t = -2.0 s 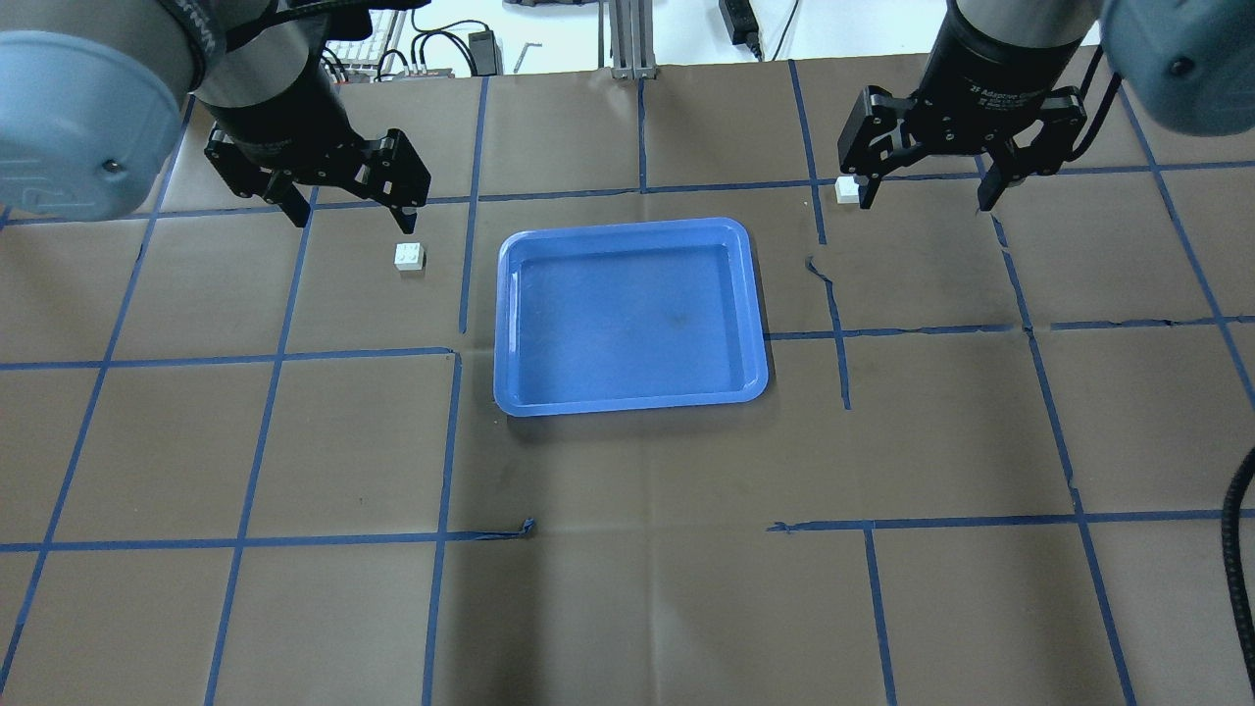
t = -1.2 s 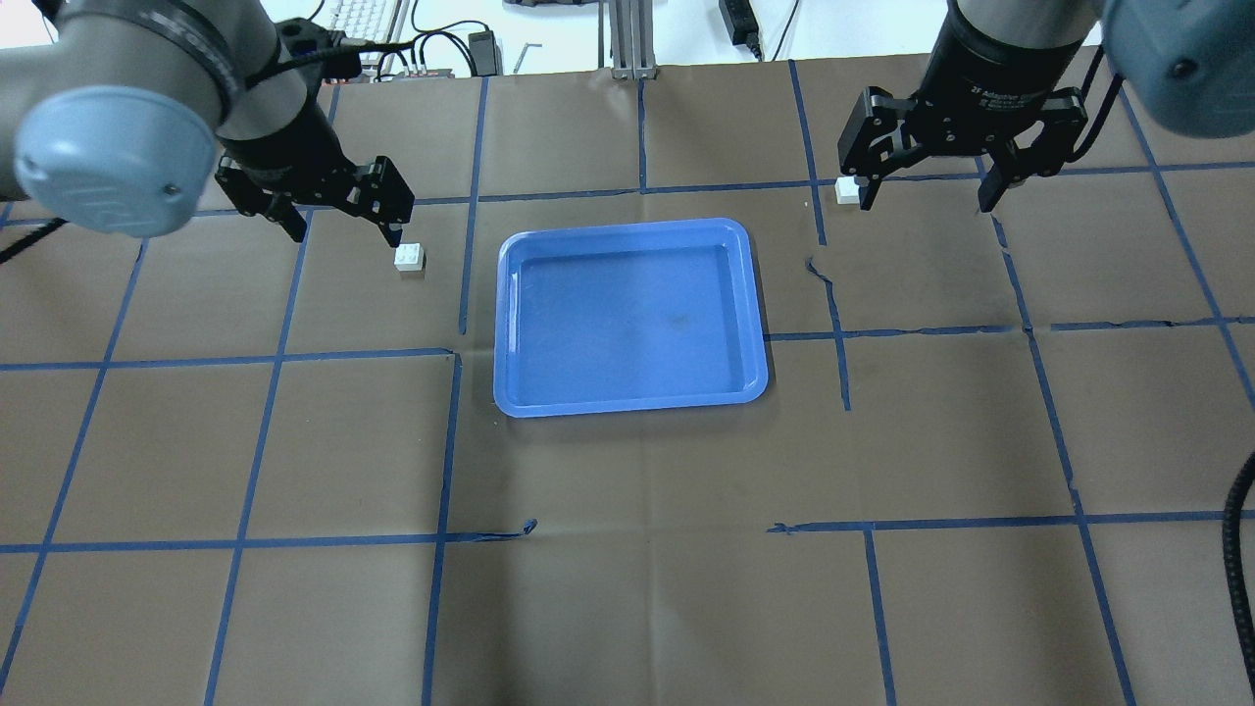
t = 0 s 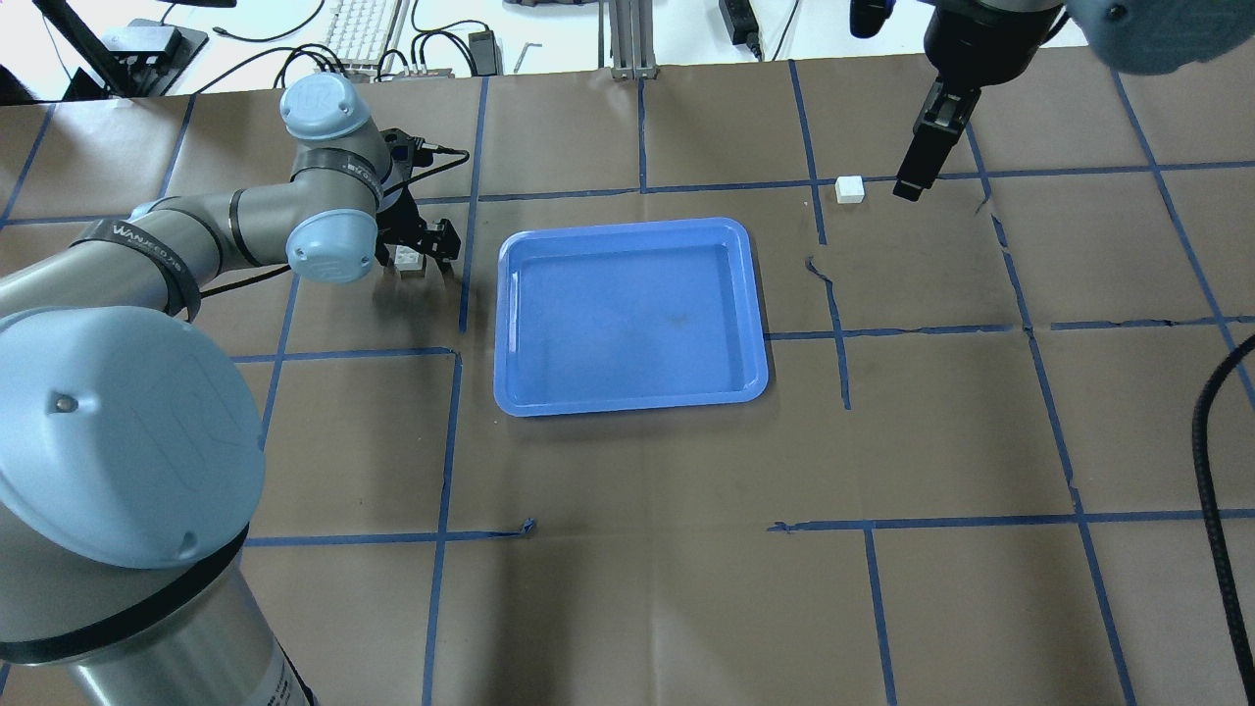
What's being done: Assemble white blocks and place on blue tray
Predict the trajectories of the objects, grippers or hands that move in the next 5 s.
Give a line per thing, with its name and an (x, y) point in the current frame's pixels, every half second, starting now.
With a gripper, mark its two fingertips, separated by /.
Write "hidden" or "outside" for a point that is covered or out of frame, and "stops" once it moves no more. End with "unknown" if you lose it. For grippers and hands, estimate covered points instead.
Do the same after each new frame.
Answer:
small white block: (410, 257) (408, 257) (408, 259) (581, 295) (609, 319) (615, 333) stops
small white block: (849, 190) (849, 190) (849, 190) (849, 190) (849, 190) (849, 190) (849, 190) (849, 190) (847, 187) (852, 165) (811, 187)
robot's left gripper: (384, 254)/(440, 259) (392, 248)/(419, 250) (424, 240)/(447, 245) (575, 275)/(588, 294) (613, 306)/(619, 329) (617, 315)/(619, 338) (606, 307)/(611, 347) (543, 269)/(556, 335) (393, 291)/(441, 361) (311, 292)/(405, 317) (276, 261)/(383, 261)
robot's right gripper: (904, 194)/(938, 127) (956, 127)/(942, 63) (942, 144)/(923, 87) (894, 176)/(877, 121) (877, 210)/(862, 157) (873, 218)/(860, 167) (871, 217)/(859, 169) (863, 210)/(856, 180) (860, 198)/(856, 178) (864, 177)/(860, 156) (829, 192)/(823, 170)

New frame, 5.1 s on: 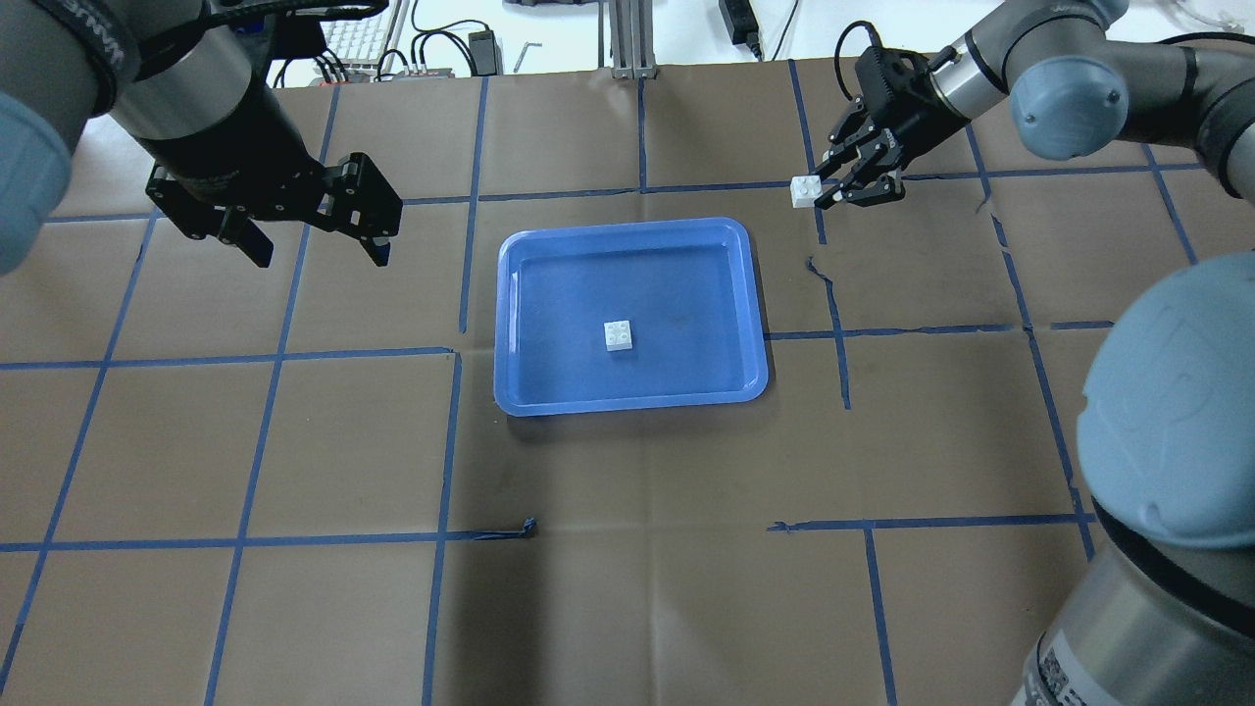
small white block: (806, 190) (724, 241) (671, 286) (645, 314) (643, 314) (643, 327) (640, 331) stops
robot's left gripper: (275, 258)/(382, 257) (273, 241)/(381, 238) (269, 241)/(377, 238) (267, 239)/(376, 236) (266, 238)/(375, 235) (265, 237)/(374, 234) (260, 236)/(370, 232) stops
robot's right gripper: (823, 198)/(817, 176) (737, 257)/(735, 234) (673, 309)/(674, 285) (656, 329)/(656, 305) (655, 329)/(655, 305) (654, 342)/(654, 319) (652, 345)/(652, 322) stops

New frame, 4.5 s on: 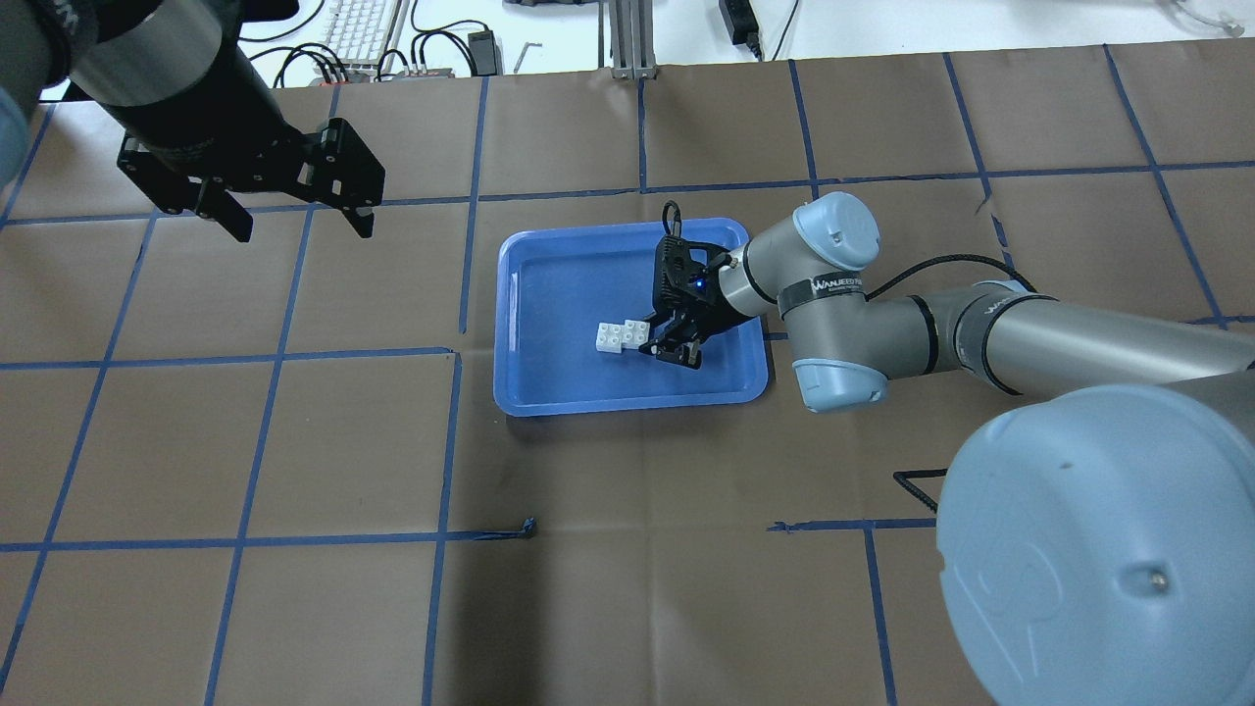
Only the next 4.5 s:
robot's right gripper: (646, 349)/(648, 326) (646, 349)/(648, 326) (643, 350)/(645, 327) (643, 355)/(645, 319) (642, 336)/(649, 278) (661, 275)/(680, 217) (739, 235)/(782, 186) (817, 230)/(895, 201) (842, 233)/(940, 224) (852, 230)/(954, 228)

